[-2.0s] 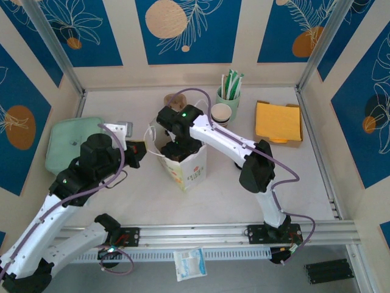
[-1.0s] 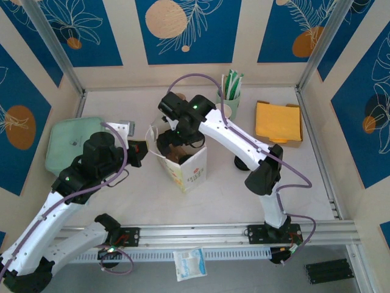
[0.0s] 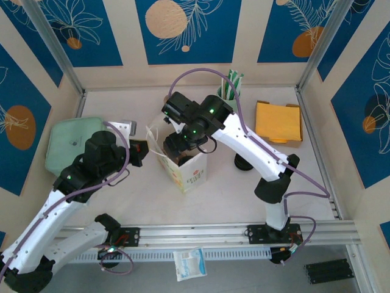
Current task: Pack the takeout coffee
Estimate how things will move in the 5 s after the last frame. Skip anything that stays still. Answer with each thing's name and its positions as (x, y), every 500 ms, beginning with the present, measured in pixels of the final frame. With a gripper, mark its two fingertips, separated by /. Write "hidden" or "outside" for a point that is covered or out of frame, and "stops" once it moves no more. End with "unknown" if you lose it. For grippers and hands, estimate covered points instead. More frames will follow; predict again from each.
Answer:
robot's left gripper: (148, 142)/(148, 142) (145, 137)/(148, 138) (141, 136)/(151, 138) (132, 132)/(153, 136) (143, 109)/(166, 113) (161, 99)/(183, 102) (164, 100)/(187, 103) (166, 99)/(188, 103) stops
robot's right gripper: (173, 152)/(190, 143) (177, 153)/(192, 144) (178, 152)/(193, 143) (185, 138)/(202, 130) (231, 104)/(247, 108) (245, 91)/(253, 96) (241, 80)/(247, 83) (239, 82)/(244, 84) (239, 84)/(241, 85) (235, 85)/(238, 87) (237, 87)/(237, 87)

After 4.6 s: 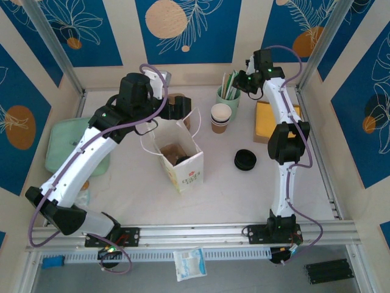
white wrapped straw: (232, 92) (231, 91) (232, 88) (233, 81) (236, 74) (225, 68) (200, 95) (183, 123) (176, 138) (175, 142) (171, 143)
robot's left gripper: (168, 99)/(190, 102) (168, 98)/(190, 102) (168, 100)/(190, 104) (167, 100)/(189, 104) (166, 100)/(188, 104) (153, 107)/(176, 111) (133, 117)/(158, 119) (131, 121)/(155, 123) stops
robot's right gripper: (235, 86)/(238, 87) (237, 87)/(237, 87) (239, 78)/(239, 78) (242, 70)/(242, 70) (251, 59)/(251, 59) (246, 56)/(246, 56) (222, 79)/(222, 79) (189, 107)/(190, 107) (176, 126)/(177, 125) (169, 133)/(169, 133) (164, 136)/(172, 130)

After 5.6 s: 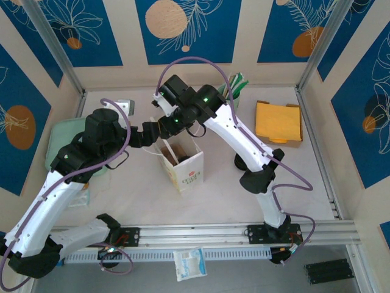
white wrapped straw: (167, 144) (167, 144) (167, 144) (166, 144) (167, 138) (183, 106) (219, 70) (232, 74) (227, 85) (225, 90) (224, 90)
robot's left gripper: (131, 123)/(156, 125) (131, 123)/(156, 124) (132, 123)/(157, 124) (132, 123)/(157, 124) (132, 123)/(157, 124) (133, 122)/(158, 123) (135, 121)/(159, 122) (140, 117)/(164, 118) (144, 115)/(167, 116) (147, 113)/(170, 115) (153, 114)/(175, 116)
robot's right gripper: (163, 132)/(172, 126) (162, 126)/(171, 122) (157, 126)/(166, 122) (157, 131)/(162, 128) (160, 127)/(160, 127) (170, 90)/(171, 90) (231, 46)/(231, 46) (239, 58)/(239, 58) (228, 64)/(236, 65) (256, 66)/(268, 71) (280, 121)/(286, 132)

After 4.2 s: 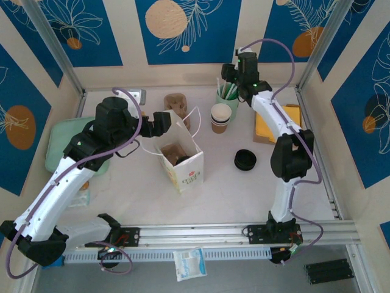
yellow napkin: (278, 121) (278, 121) (278, 121) (278, 121) (278, 121) (278, 121) (278, 121) (277, 120) (268, 111) (235, 88) (192, 98)
robot's left gripper: (145, 114)/(168, 115) (150, 113)/(173, 116) (153, 113)/(175, 116) (154, 113)/(176, 116) (155, 113)/(177, 116) (156, 113)/(178, 115) (156, 112)/(178, 115) (156, 112)/(178, 115) (154, 110)/(176, 113) (135, 98)/(161, 99) (124, 95)/(152, 95)
robot's right gripper: (228, 68)/(240, 69) (279, 91)/(288, 100) (276, 132)/(281, 142) (275, 140)/(278, 148) (278, 138)/(281, 144) (278, 137)/(281, 142) (280, 137)/(281, 140) (281, 133)/(281, 133) (279, 96)/(279, 96) (242, 75)/(243, 75) (195, 72)/(195, 72)

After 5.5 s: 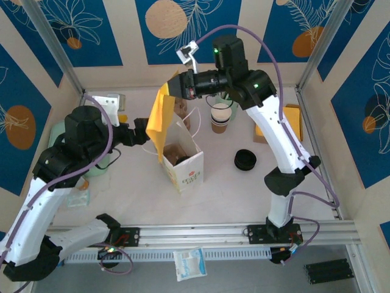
yellow napkin: (161, 117) (165, 117) (173, 126) (172, 131) (170, 137) (171, 142) (174, 145) stops
robot's left gripper: (128, 117)/(152, 119) (139, 124)/(162, 127) (144, 127)/(165, 130) (145, 128)/(167, 130) (146, 129)/(167, 132) (144, 129)/(166, 130) (138, 125)/(161, 126) (107, 106)/(134, 103) (89, 124)/(115, 120) (107, 145)/(129, 144) (114, 144)/(135, 144)
robot's right gripper: (162, 91)/(162, 91) (163, 95)/(163, 95) (165, 104)/(165, 104) (161, 107)/(161, 107) (167, 127)/(168, 127) (168, 126)/(173, 126) (166, 121)/(176, 121) (203, 107)/(220, 106) (258, 120)/(278, 129) (256, 134)/(277, 139) (250, 141)/(269, 142)

